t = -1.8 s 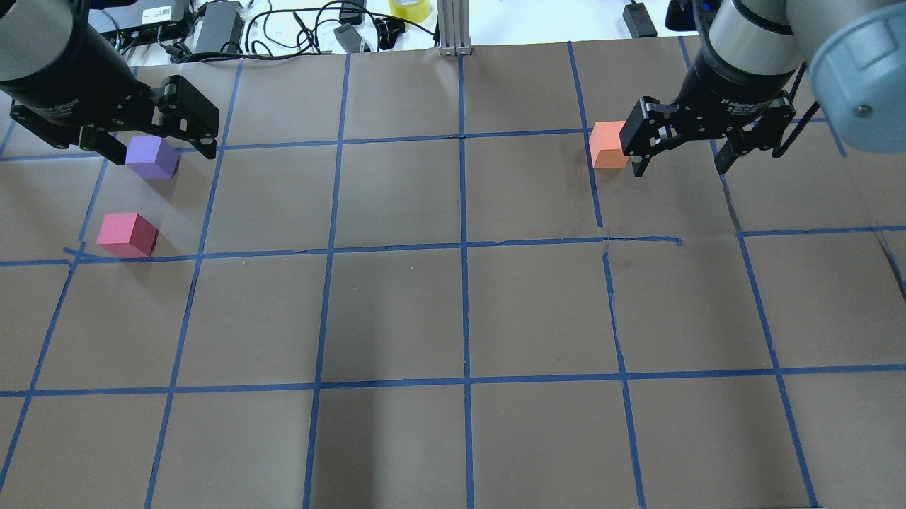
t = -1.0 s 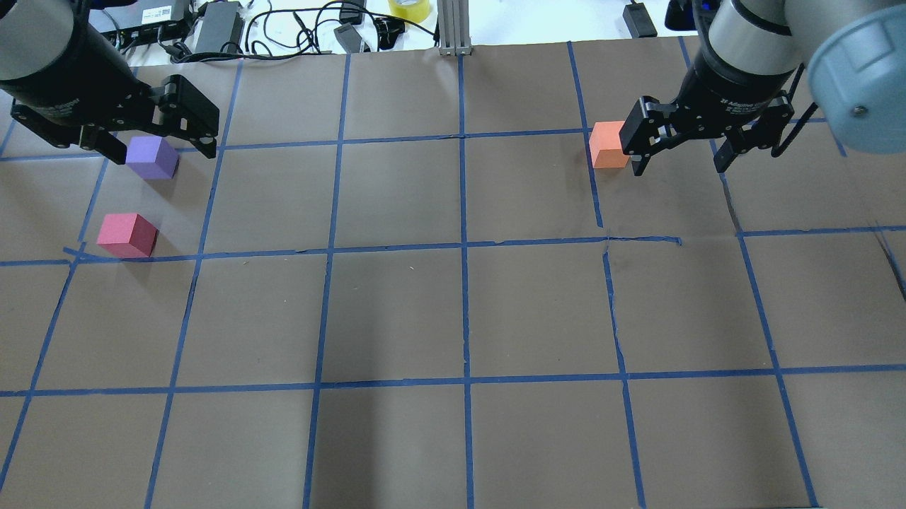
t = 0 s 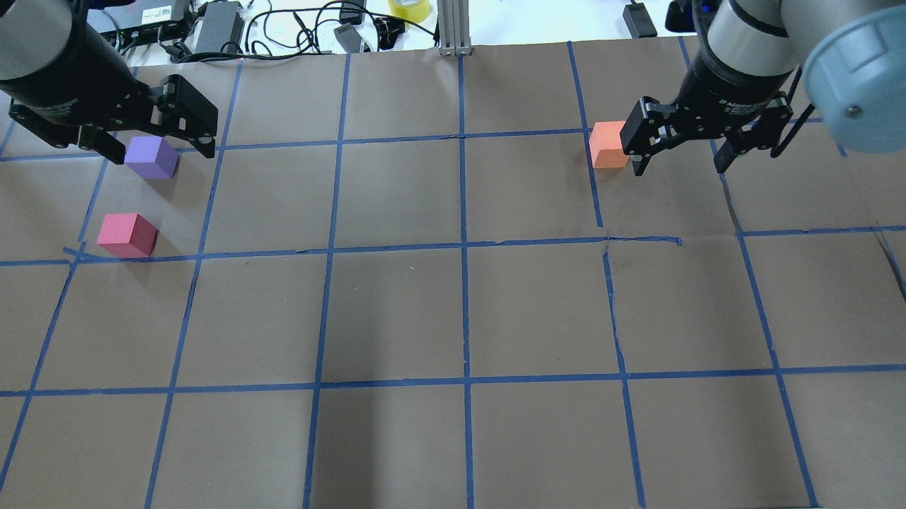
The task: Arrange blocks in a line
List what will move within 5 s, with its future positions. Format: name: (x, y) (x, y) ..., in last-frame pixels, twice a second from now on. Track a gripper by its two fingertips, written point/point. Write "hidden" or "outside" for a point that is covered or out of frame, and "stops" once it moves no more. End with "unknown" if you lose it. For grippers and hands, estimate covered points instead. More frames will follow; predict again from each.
robot's right gripper: (640, 168)/(714, 166) (643, 167)/(718, 166) (643, 166)/(718, 164) (641, 167)/(715, 165) (634, 149)/(702, 148) (607, 136)/(663, 136) (595, 137)/(645, 137) (592, 139)/(640, 137) (590, 150)/(636, 148) (595, 138)/(629, 136) (599, 129)/(626, 128)

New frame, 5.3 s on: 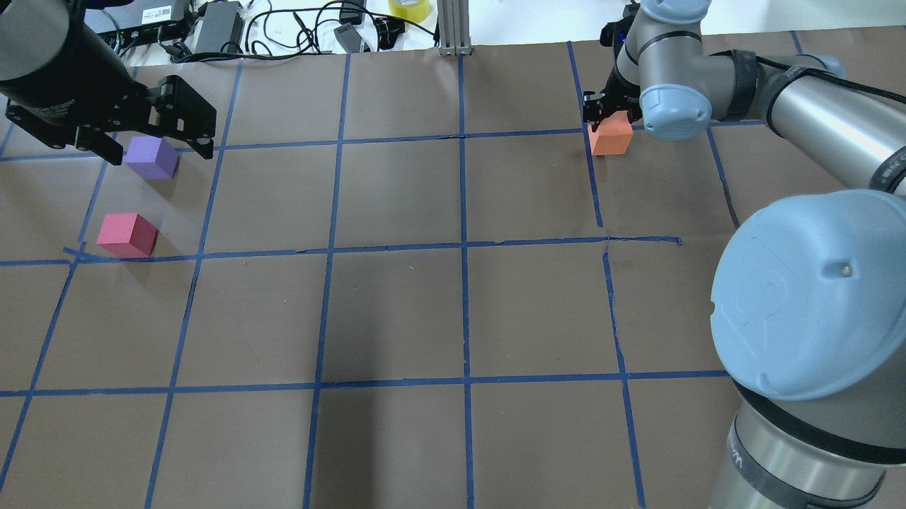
orange block: (610, 131) (554, 135) (490, 156) (457, 174) (441, 184) (435, 187) stops
robot's left gripper: (125, 158)/(208, 151) (126, 159)/(208, 152) (126, 159)/(208, 152) (120, 153)/(204, 146) (133, 156)/(213, 149) (163, 159)/(237, 150) (188, 163)/(257, 152) (254, 159)/(315, 147) (348, 155)/(400, 148) (398, 173)/(447, 166) (408, 187)/(456, 181)
robot's right gripper: (596, 125)/(624, 124) (539, 126)/(567, 124) (469, 155)/(497, 151) (443, 169)/(471, 165) (427, 177)/(454, 175) (414, 180)/(454, 176) (427, 149)/(478, 147) (511, 117)/(572, 116) (556, 124)/(627, 120) (569, 126)/(640, 121) (594, 129)/(665, 122)

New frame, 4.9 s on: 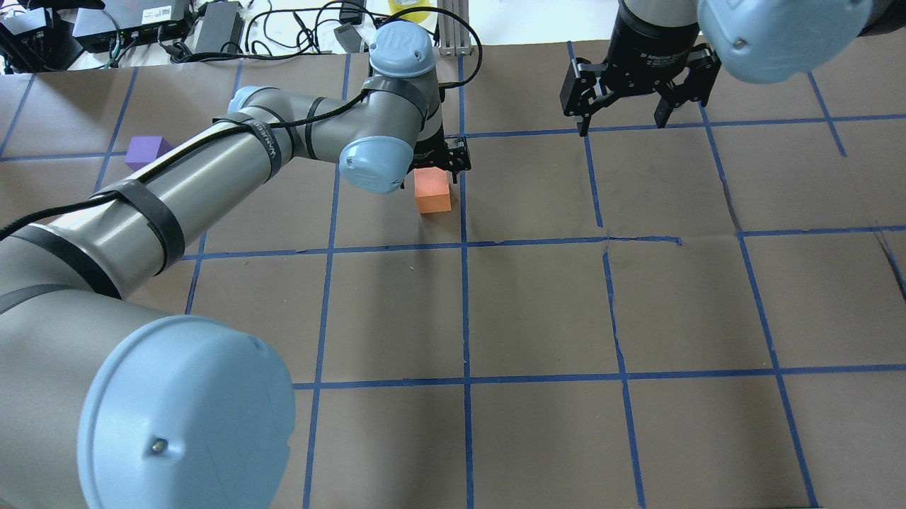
orange block: (432, 188) (432, 188) (430, 186) (394, 174) (296, 153) (180, 160) (124, 181) (128, 184) (132, 186) (136, 189) (140, 191)
robot's left gripper: (406, 183)/(454, 177) (411, 191)/(457, 185) (420, 191)/(450, 188) (401, 179)/(427, 178) (284, 154)/(311, 154) (168, 159)/(194, 160) (111, 187)/(137, 187) (120, 187)/(145, 186) (127, 188)/(152, 187) (134, 194)/(158, 193) (133, 194)/(157, 194)
robot's right gripper: (586, 130)/(657, 122) (604, 130)/(676, 123) (611, 150)/(685, 143) (613, 153)/(687, 146) (613, 152)/(688, 145) (614, 153)/(690, 147) (614, 154)/(690, 149) (615, 154)/(690, 149) (615, 153)/(691, 148) (617, 154)/(692, 148) (624, 150)/(699, 146)

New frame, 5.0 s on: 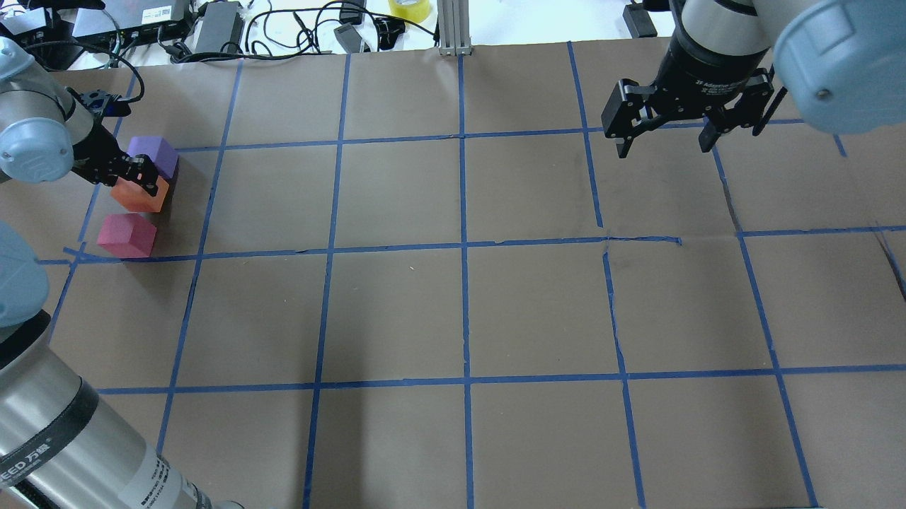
robot's left gripper: (134, 194)/(157, 194) (130, 196)/(153, 196) (132, 198)/(156, 198) (133, 198)/(159, 198) (122, 196)/(164, 196) (103, 182)/(149, 183) (26, 176)/(86, 178) outside/(48, 186) (52, 175)/(127, 173) (166, 179)/(242, 176) (197, 181)/(274, 180)

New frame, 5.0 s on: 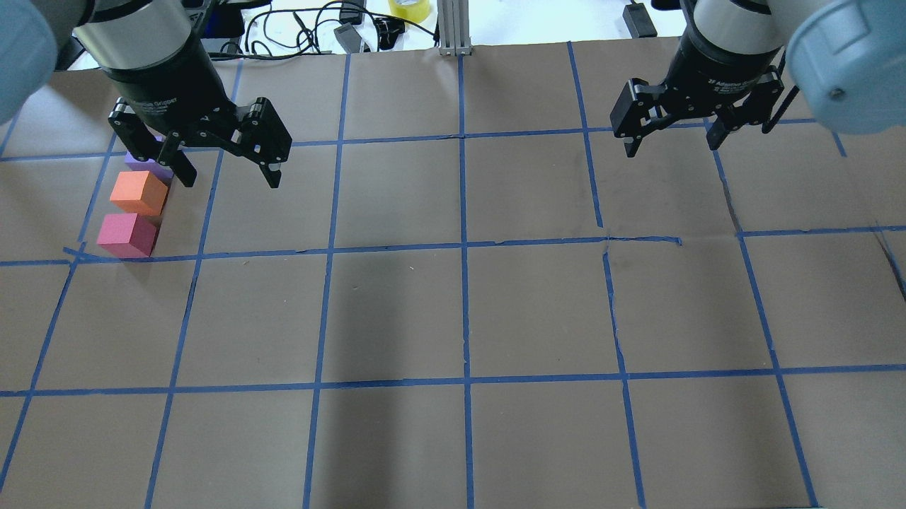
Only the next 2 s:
robot's left gripper: (196, 181)/(274, 181) (207, 166)/(282, 166) (215, 161)/(289, 161) (223, 167)/(297, 162) (224, 168)/(298, 163)

